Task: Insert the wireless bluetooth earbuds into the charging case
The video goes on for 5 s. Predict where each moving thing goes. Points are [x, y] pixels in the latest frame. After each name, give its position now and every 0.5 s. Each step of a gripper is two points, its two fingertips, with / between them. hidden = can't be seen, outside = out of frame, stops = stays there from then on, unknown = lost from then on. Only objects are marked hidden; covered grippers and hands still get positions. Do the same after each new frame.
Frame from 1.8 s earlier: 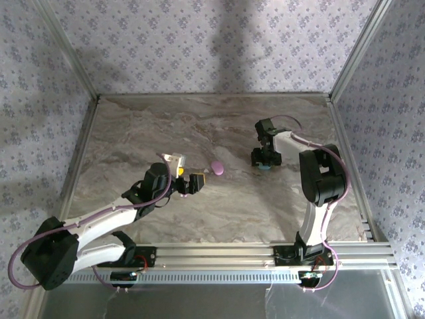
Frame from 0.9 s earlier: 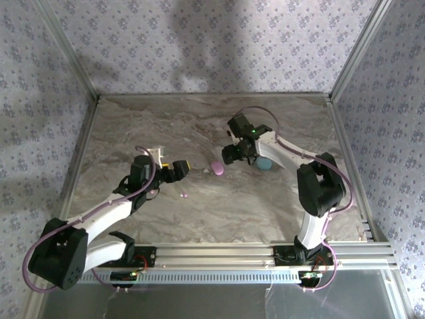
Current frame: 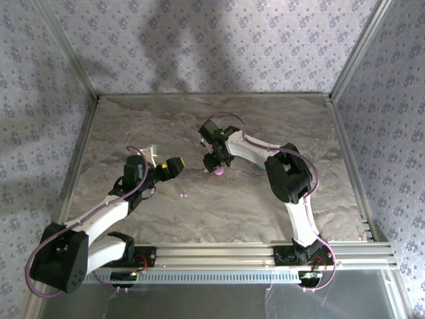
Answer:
purple charging case: [217, 167] [218, 168] [218, 168] [218, 168] [219, 168] [222, 170] [225, 171] [219, 171] [214, 171] stops
robot's left gripper: [166, 165]/[182, 160] [167, 166]/[182, 161] [167, 166]/[182, 161] [167, 166]/[182, 161] [167, 166]/[182, 161] [169, 169]/[184, 164] [184, 172]/[198, 168] [197, 175]/[208, 171] [200, 174]/[210, 170] [201, 173]/[209, 170] [199, 177]/[207, 172]
robot's right gripper: [212, 167]/[223, 161] [212, 168]/[222, 162] [212, 168]/[222, 162] [213, 169]/[222, 163] [214, 169]/[222, 164] [216, 172]/[224, 169] [223, 167]/[230, 167] [216, 165]/[222, 167] [211, 166]/[216, 168] stops

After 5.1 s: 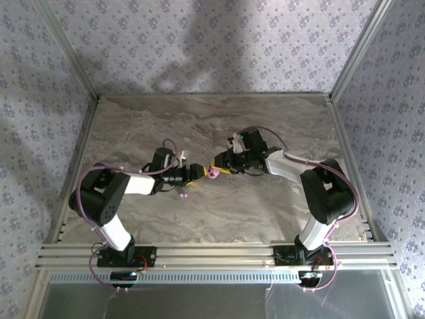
robot's left gripper: [198, 178]/[206, 173] [197, 176]/[205, 172] [201, 171]/[202, 170] [207, 175]/[207, 175] [209, 178]/[210, 177] [211, 179]/[213, 178] [191, 167]/[202, 166] [169, 163]/[186, 161] [169, 164]/[186, 162] stops
robot's right gripper: [212, 166]/[217, 168] [214, 167]/[218, 170] [212, 169]/[216, 172] [210, 170]/[214, 174] [208, 170]/[214, 177] [209, 169]/[220, 177] [213, 173]/[229, 178] [208, 187]/[228, 181] [216, 186]/[236, 178] [221, 180]/[241, 173] [223, 175]/[243, 169]

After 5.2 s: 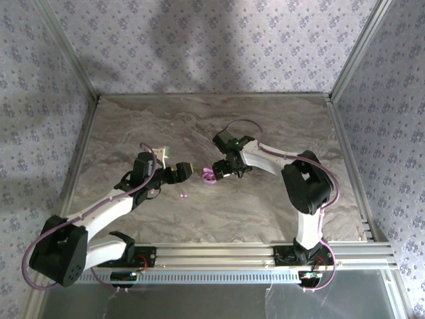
robot's left gripper: [173, 170]/[190, 167] [176, 177]/[194, 172] [178, 190]/[196, 184] [182, 196]/[199, 190] [186, 200]/[203, 193] [179, 193]/[197, 188] [176, 185]/[191, 179] [180, 188]/[188, 184] [184, 195]/[189, 193] [185, 196]/[192, 194] [183, 191]/[190, 189]
robot's right gripper: [221, 175]/[241, 169] [226, 181]/[247, 177] [228, 183]/[248, 179] [228, 182]/[248, 179] [229, 181]/[248, 178] [238, 176]/[258, 176] [240, 179]/[254, 179] [235, 186]/[248, 184] stops

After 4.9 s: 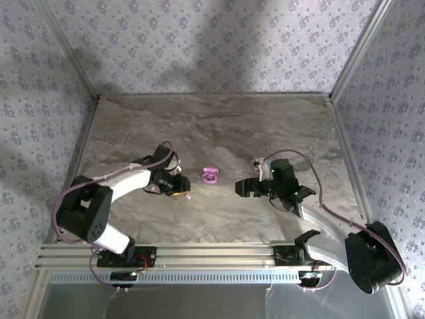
purple earbud: [188, 196] [188, 196] [188, 196] [190, 195] [192, 192] [197, 189] [202, 184] [208, 180] [211, 179] stops
robot's left gripper: [182, 192]/[189, 190] [184, 193]/[189, 192] [185, 194]/[190, 193] [187, 195]/[192, 194] [189, 195]/[193, 195] [192, 176]/[196, 176] [201, 171]/[206, 171] [209, 170]/[213, 171] [209, 173]/[213, 174] stops
robot's right gripper: [234, 186]/[246, 183] [234, 185]/[246, 183] [234, 186]/[246, 184] [234, 185]/[246, 183] [234, 185]/[246, 183] [234, 185]/[246, 183] [234, 184]/[247, 181] [242, 178]/[256, 174] stops

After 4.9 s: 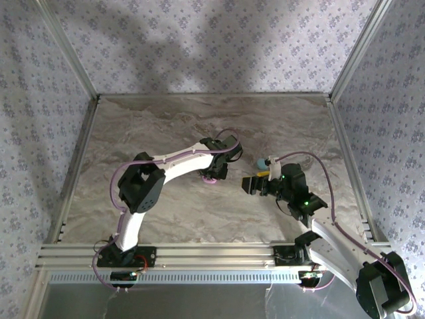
robot's left gripper: [211, 174]/[215, 175] [210, 174]/[214, 175] [210, 174]/[214, 176] [209, 174]/[217, 177] [192, 171]/[211, 175] [166, 185]/[189, 185] [148, 186]/[170, 178] [142, 192]/[155, 187] [146, 195]/[153, 192] [147, 192]/[154, 189] [149, 191]/[153, 189]
robot's right gripper: [242, 178]/[257, 175] [242, 179]/[257, 176] [242, 179]/[257, 176] [242, 179]/[257, 176] [241, 181]/[258, 178] [233, 191]/[250, 186] [225, 192]/[243, 187] [224, 191]/[241, 187] [224, 192]/[240, 187] [227, 188]/[243, 184] [230, 189]/[246, 185]

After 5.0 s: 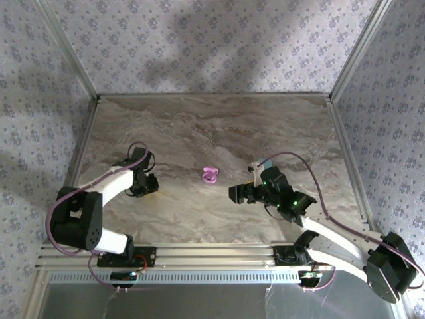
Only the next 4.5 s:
robot's left gripper: [149, 191]/[153, 189] [158, 191]/[162, 191] [197, 195]/[200, 196] [216, 199]/[219, 201] [214, 198]/[220, 203] [202, 194]/[209, 198] [195, 189]/[203, 192] [194, 181]/[198, 181] [190, 172]/[190, 171] [198, 172]/[199, 172]
robot's right gripper: [230, 189]/[246, 185] [233, 188]/[249, 184] [247, 181]/[264, 182] [250, 182]/[267, 185] [251, 182]/[267, 185] [250, 184]/[267, 187] [249, 185]/[265, 188] [236, 187]/[246, 189] [227, 189]/[236, 191] [227, 189]/[237, 190]

